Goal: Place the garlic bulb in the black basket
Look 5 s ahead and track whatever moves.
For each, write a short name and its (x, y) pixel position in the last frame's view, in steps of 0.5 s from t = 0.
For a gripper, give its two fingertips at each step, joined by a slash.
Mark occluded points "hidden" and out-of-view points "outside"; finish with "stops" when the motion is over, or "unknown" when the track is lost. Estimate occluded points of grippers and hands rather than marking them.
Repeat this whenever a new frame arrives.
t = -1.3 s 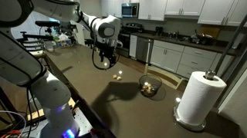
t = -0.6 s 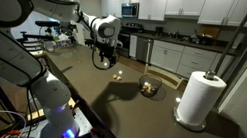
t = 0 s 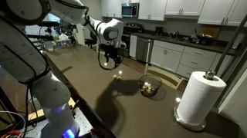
garlic bulb: (119, 78) (119, 78) (119, 78) (119, 78) (119, 78) (119, 78) (119, 78) (119, 78) (120, 77) (123, 72) (127, 67)
gripper: (115, 67)/(108, 63) (121, 68)/(113, 65) (126, 73)/(119, 70) (124, 76)/(118, 73) (122, 80)/(117, 75) (122, 81)/(119, 78) (122, 81)/(118, 77) (121, 81)/(116, 77) (119, 81)/(117, 79) (119, 79)/(119, 78) (125, 70)/(125, 70)

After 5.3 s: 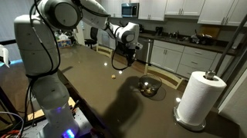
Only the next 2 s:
garlic bulb: (129, 65) (136, 67) (139, 68) stops
gripper: (129, 66)/(129, 66) (136, 67)/(135, 66) (141, 72)/(141, 71) (143, 76)/(144, 73) (140, 72)/(140, 67)

